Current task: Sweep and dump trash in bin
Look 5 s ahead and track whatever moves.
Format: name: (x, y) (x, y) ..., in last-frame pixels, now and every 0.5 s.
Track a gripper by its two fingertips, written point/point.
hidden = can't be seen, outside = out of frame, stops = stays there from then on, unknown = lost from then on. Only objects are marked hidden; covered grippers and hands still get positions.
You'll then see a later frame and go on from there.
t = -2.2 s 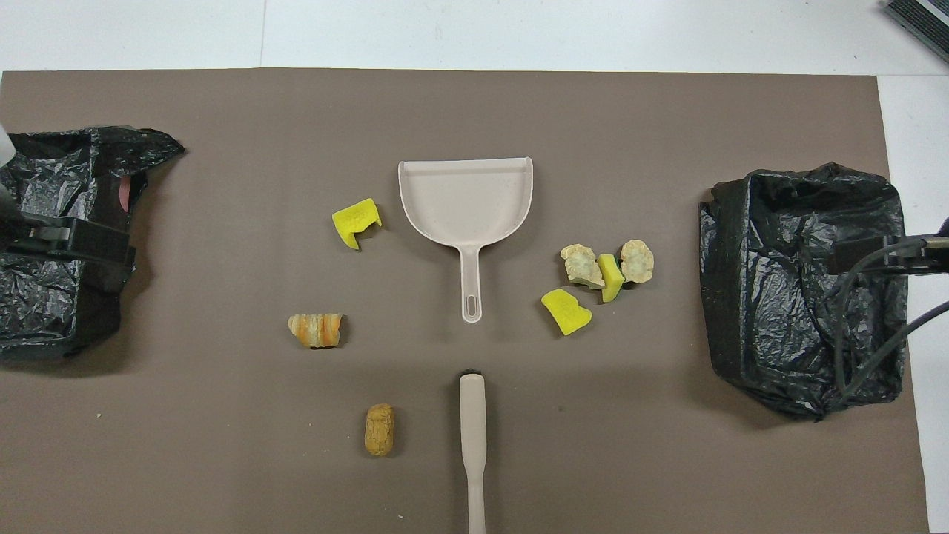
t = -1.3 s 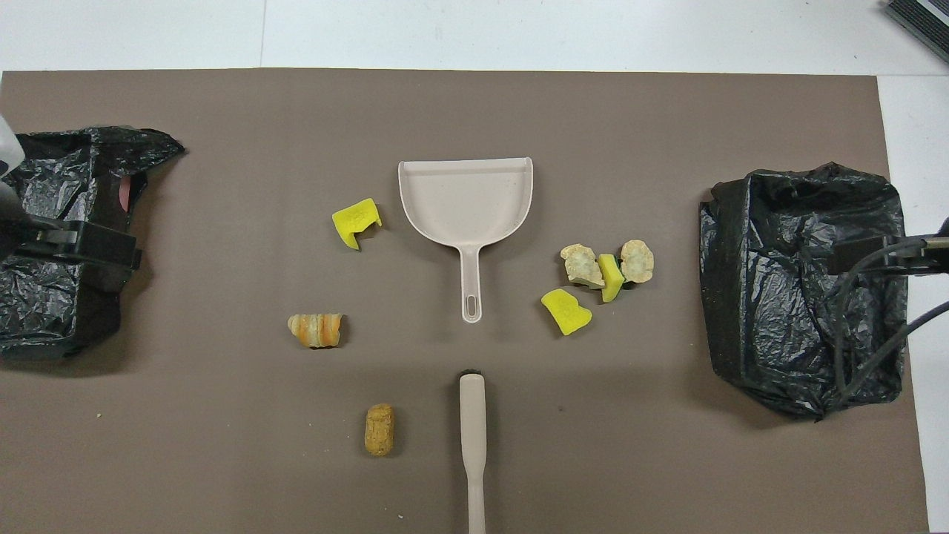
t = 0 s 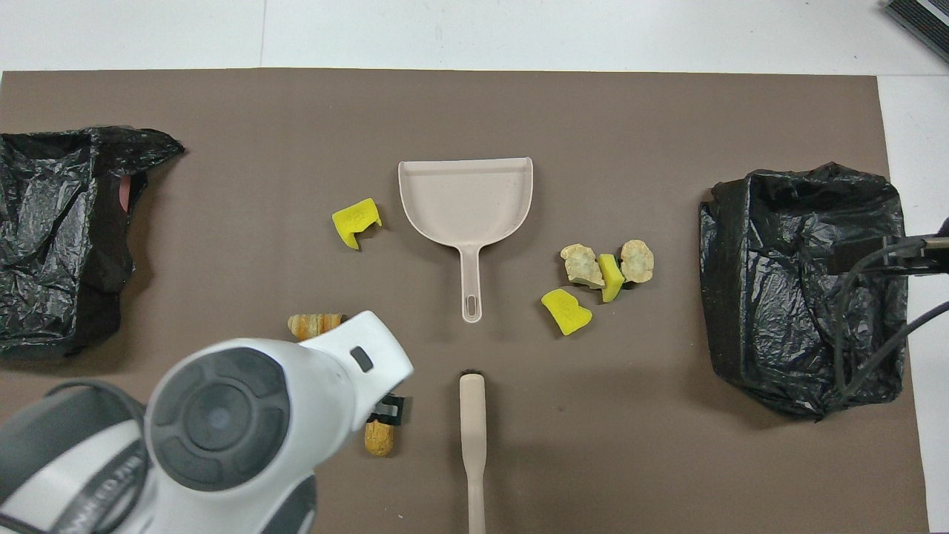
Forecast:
beige hand brush: (473, 463) (473, 463) (473, 463) (473, 463) (455, 446) (394, 365) (327, 249) (307, 207) (297, 187) (296, 183) (293, 195)
robot's left gripper: (384, 400)/(311, 390) (473, 476)/(409, 466) (499, 503)/(440, 495) (497, 511)/(458, 506) (474, 506)/(458, 504) (392, 412)/(375, 409) (315, 289)/(299, 281) (260, 207)/(250, 193) (254, 204)/(249, 189) (254, 190)/(251, 174) (253, 200)/(251, 184)
robot's right gripper: (915, 264)/(833, 264) (914, 265)/(833, 264) (913, 267)/(832, 266) (912, 269)/(831, 268) (913, 269)/(832, 269) (891, 267)/(810, 269) (684, 251)/(616, 246) (546, 272)/(487, 267) (504, 272)/(449, 270) (490, 273)/(456, 272) (491, 278)/(473, 281)

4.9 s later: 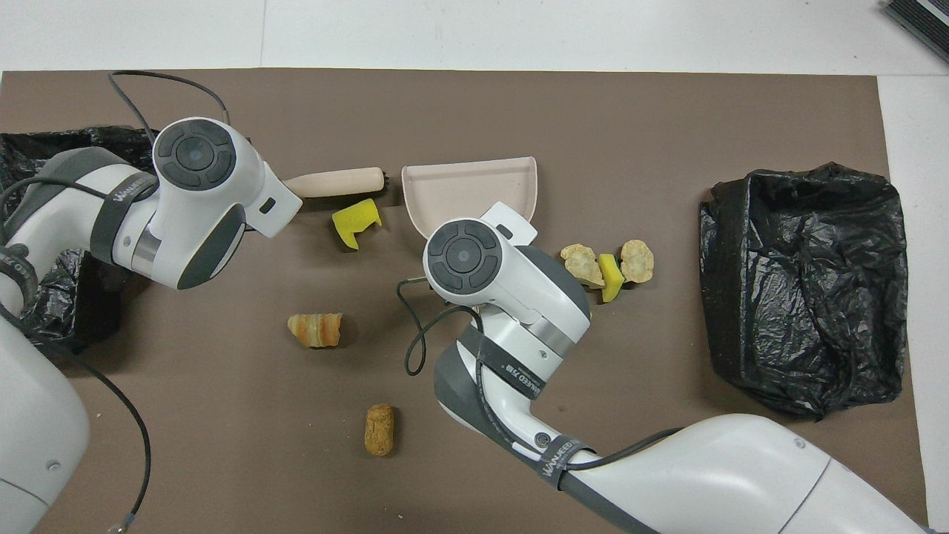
beige dustpan: (472, 221) (471, 240) (479, 304) (485, 356) (489, 356) (482, 357) stops
beige hand brush: (295, 187) (282, 239) (270, 290) (246, 292) (223, 313) (235, 355) (310, 379) (389, 408) (409, 424) (373, 423) (348, 438)
notched yellow sponge piece: (356, 223) (340, 266) (335, 318) (338, 313) (338, 313) (338, 313) (370, 317) (432, 320) (473, 321) stops
striped croissant piece: (316, 329) (315, 335) (314, 352) (314, 352) (314, 352) (314, 352) (358, 362) (410, 379) (435, 383) (446, 374) (446, 377)
robot's left gripper: (253, 195)/(251, 179) (239, 247)/(239, 231) (224, 300)/(224, 284) (197, 319)/(189, 304) (196, 354)/(181, 346) (234, 394)/(217, 393) (317, 417)/(300, 417) (391, 448)/(374, 447) (443, 472)/(426, 470) (386, 468)/(367, 469) (366, 484)/(346, 489)
robot's right gripper: (487, 278)/(469, 279) (520, 282)/(502, 291) (544, 361)/(529, 376) (568, 370)/(562, 390) (565, 357)/(562, 377) (555, 354)/(553, 374) stops

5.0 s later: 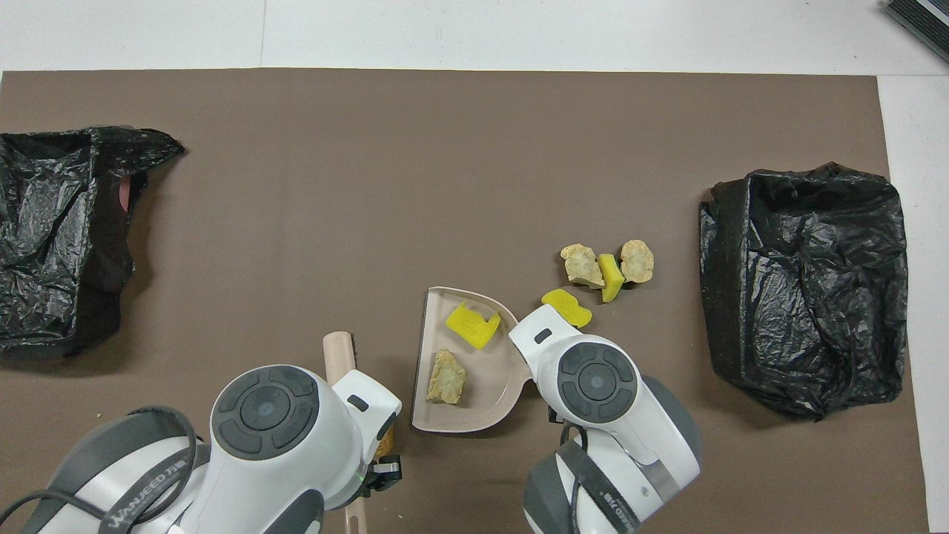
beige dustpan: (479, 362) (477, 363) (477, 366) (477, 366) (477, 366) (478, 366) (485, 362) (549, 320) (708, 256) (809, 265) (849, 293)
beige hand brush: (348, 438) (343, 463) (379, 470) (415, 440) (440, 424) (416, 423) (392, 390) (388, 388) (431, 444) (452, 475) (454, 486)
notched yellow sponge piece: (473, 325) (472, 326) (472, 329) (472, 330) (475, 332) (479, 333) (486, 328) (548, 288) (705, 224) (794, 232) (816, 256)
striped croissant piece: (446, 377) (446, 380) (448, 382) (453, 380) (486, 372) (494, 374) (501, 370) (560, 333) (717, 275) (803, 283) (822, 307)
brown nugget: (380, 429) (380, 429) (387, 422) (425, 396) (456, 375) (463, 375) (469, 371) (527, 331) (679, 271) (757, 286) (764, 321)
robot's left gripper: (367, 484)/(347, 488) (364, 505)/(347, 513) (409, 513)/(395, 524) (451, 467)/(437, 476) (467, 458)/(452, 463) (431, 461)/(414, 463) (404, 429)/(387, 431) (400, 426)/(383, 428) (441, 488)/(424, 489) outside outside
robot's right gripper: (557, 360)/(555, 379) (557, 358)/(556, 377) (557, 359)/(557, 378) (557, 359)/(557, 378) (557, 359)/(557, 378) (558, 359)/(557, 378) (564, 357)/(563, 376) (634, 321)/(632, 341) (809, 270)/(804, 292) outside outside

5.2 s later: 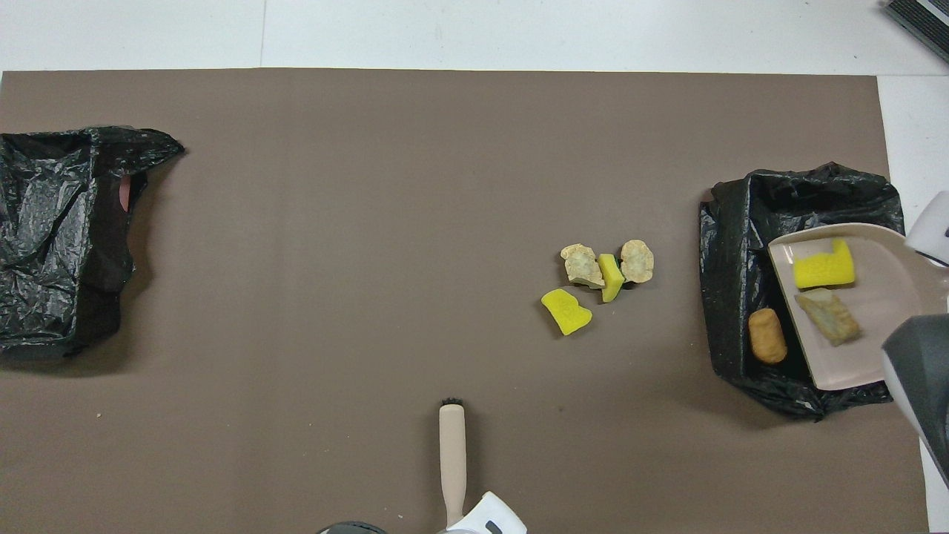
beige dustpan: (864, 304) (873, 307) (840, 332) (785, 337) (652, 293) (607, 279) (607, 280) (561, 253) (487, 216) (443, 225) (438, 229)
notched yellow sponge piece: (824, 266) (782, 269) (786, 273) stops
striped croissant piece: (829, 316) (789, 316) hidden hidden hidden hidden hidden hidden (811, 322) stops
robot's left gripper: outside outside (468, 438)/(406, 440) (324, 297)/(255, 291) (189, 229)/(100, 217) (148, 232)/(52, 219) (132, 242)/(36, 231) (122, 253)/(27, 239) (120, 253)/(25, 239) (114, 255)/(18, 242) (132, 239)/(41, 226)
robot's right gripper: outside outside outside (907, 357)/(900, 383) (717, 358)/(698, 373) (717, 358)/(698, 373) (677, 358)/(656, 371) (623, 263)/(605, 275) (509, 285)/(489, 287) (441, 292)/(423, 290) (460, 299)/(403, 297)

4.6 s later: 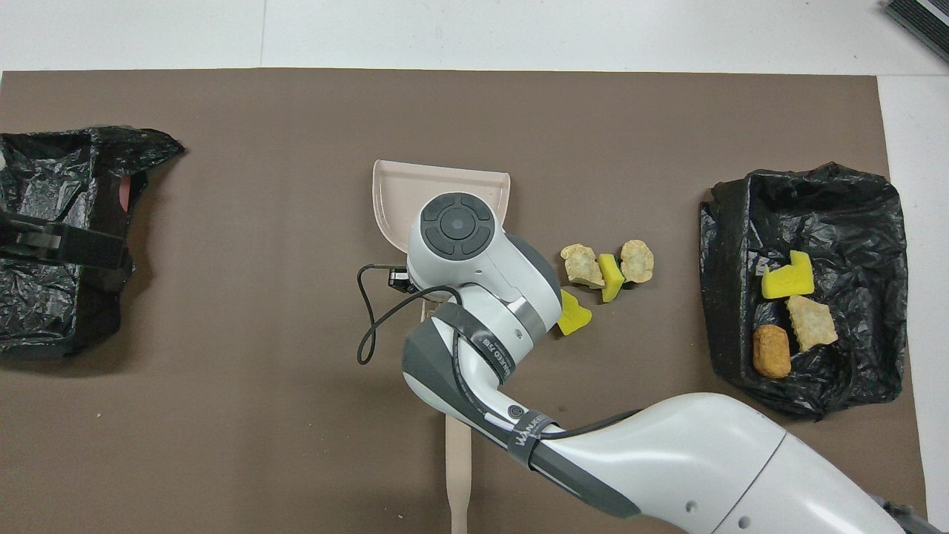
beige dustpan: (439, 225) (437, 230) (437, 230) (437, 230) (437, 230) (437, 230) (437, 230) (441, 230) (448, 228) (431, 248) (448, 281)
beige hand brush: (458, 492) (458, 492) (458, 492) (458, 492) (458, 492) (456, 494) (481, 484) (569, 433) (671, 327) (690, 280) (663, 309)
robot's left gripper: (114, 255)/(18, 242) (137, 235)/(47, 222) (285, 221)/(215, 203) (409, 259)/(349, 248) (449, 302)/(395, 294) (439, 301)/(404, 296) (440, 303)/(409, 299) (434, 302)/(414, 299) (418, 303)/(401, 296) (354, 298)/(343, 281) (358, 318)/(353, 299)
robot's right gripper: (442, 292)/(423, 290) (460, 305)/(401, 304) (480, 430)/(416, 434) (479, 502)/(420, 508) (488, 518)/(431, 525) (468, 525)/(452, 527) (482, 526)/(466, 528) (584, 470)/(567, 474) (687, 343)/(671, 348) (707, 291)/(692, 296) (679, 325)/(664, 329)

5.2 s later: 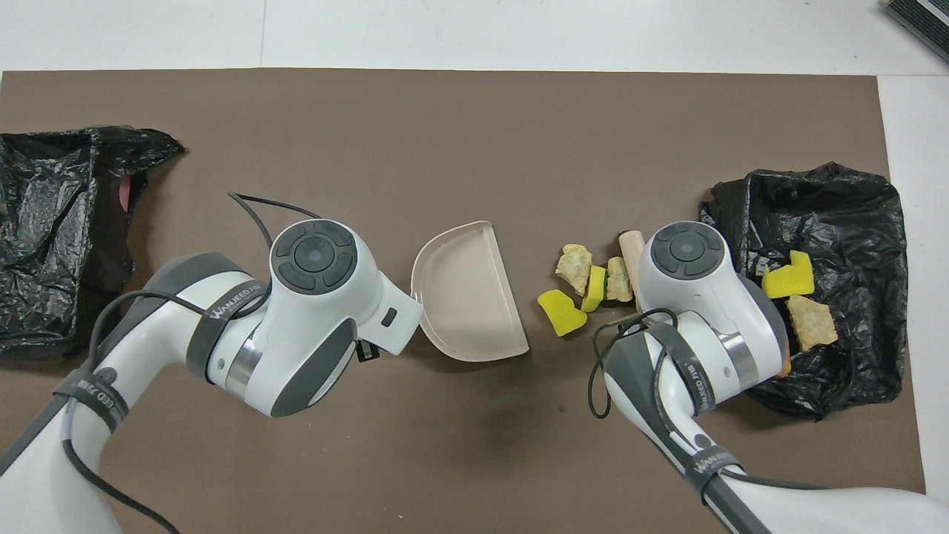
beige dustpan: (455, 295) (454, 302) (454, 308) (432, 301) (379, 287) (252, 265) (131, 257) (10, 250) hidden hidden hidden
beige hand brush: (652, 320) (581, 340) (509, 360) (524, 383) (480, 445) (470, 469) stops
wide yellow sponge piece: (560, 311) (500, 316) (440, 320) (415, 310) (360, 296) (234, 278) hidden hidden hidden hidden (7, 301)
thin yellow-green sponge piece: (595, 288) (528, 312) (461, 336) (432, 328) (379, 315) (256, 298) hidden hidden hidden hidden hidden
pale ragged pastry piece: (574, 268) (523, 271) (473, 274) (456, 267) (406, 251) (287, 227) hidden hidden hidden (15, 233) (18, 237)
pale round pastry piece: (618, 279) (549, 299) (479, 318) (457, 317) (406, 305) (285, 286) (148, 277) (11, 269) hidden (47, 268) (44, 270)
robot's left gripper: (368, 327)/(363, 308) (375, 336)/(371, 317) (369, 329)/(367, 309) (339, 312)/(339, 293) (278, 294)/(279, 274) (129, 282)/(130, 260) outside outside outside outside outside
robot's right gripper: (664, 334)/(650, 338) (576, 367)/(562, 370) (519, 383)/(505, 386) (540, 414)/(523, 415) (489, 482)/(473, 483) (479, 499)/(463, 501) (484, 497)/(465, 498) (488, 486)/(457, 489) (544, 381)/(486, 385) (673, 255)/(613, 261) (807, 211)/(737, 220)

